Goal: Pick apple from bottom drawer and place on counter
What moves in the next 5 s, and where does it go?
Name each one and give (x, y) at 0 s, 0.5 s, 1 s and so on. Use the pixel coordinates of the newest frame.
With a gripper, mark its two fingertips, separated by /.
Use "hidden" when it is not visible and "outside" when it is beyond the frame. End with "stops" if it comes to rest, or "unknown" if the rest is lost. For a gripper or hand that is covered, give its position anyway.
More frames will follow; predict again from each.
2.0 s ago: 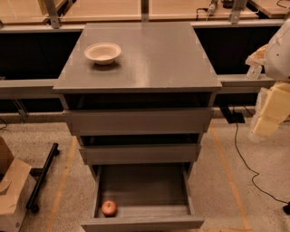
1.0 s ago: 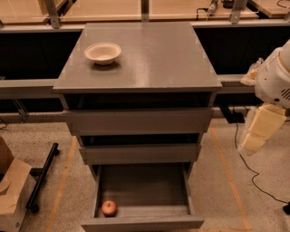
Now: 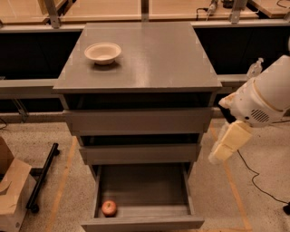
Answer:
robot gripper: (213, 161)/(220, 103) (185, 162)/(195, 113) (176, 163)/(187, 116) (170, 172)/(185, 126) (156, 180)/(173, 136) (153, 183)/(169, 143) (153, 187)/(168, 147) (145, 191)/(158, 152) (138, 195)/(147, 158) (137, 197)/(147, 159) (137, 198)/(144, 161)

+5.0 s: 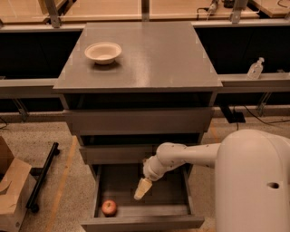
robot gripper: (137, 198)/(144, 161) (135, 200)/(139, 164) (132, 202)/(135, 169) (129, 204)/(131, 172) (126, 206)/(128, 176) (122, 209)/(124, 179) (115, 211)/(117, 181) (110, 214)/(112, 184) (106, 215)/(109, 187) (104, 215)/(106, 191) (103, 214)/(105, 197)

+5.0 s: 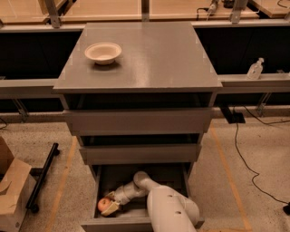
red apple: (105, 205) (109, 203) (118, 196) (129, 189) (141, 187) (148, 193) (155, 191) (155, 184) (156, 178) (156, 170) (156, 161)
robot gripper: (103, 214)/(105, 197) (106, 211)/(108, 194) (114, 204)/(117, 187) (125, 198)/(129, 181) (137, 196)/(143, 180) (144, 203)/(150, 185) (150, 202)/(156, 183) (151, 196)/(156, 176) (152, 190)/(157, 169) (152, 183)/(157, 161) (152, 175)/(158, 152)

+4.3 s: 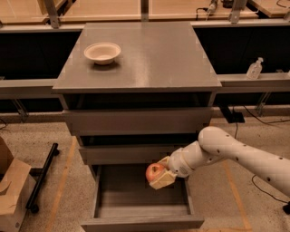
red apple: (156, 173) (156, 164) (157, 155) (158, 144) (165, 124) (167, 99) (169, 75) (171, 51) (167, 46) (163, 53) (161, 56)
robot gripper: (152, 186)/(157, 164) (152, 178)/(158, 155) (153, 169)/(158, 146) (154, 158)/(159, 134) (161, 138)/(166, 112) (163, 113)/(168, 88) (164, 89)/(170, 64) (165, 65)/(172, 41) (160, 60)/(170, 37) (155, 64)/(165, 45) (153, 67)/(164, 48)

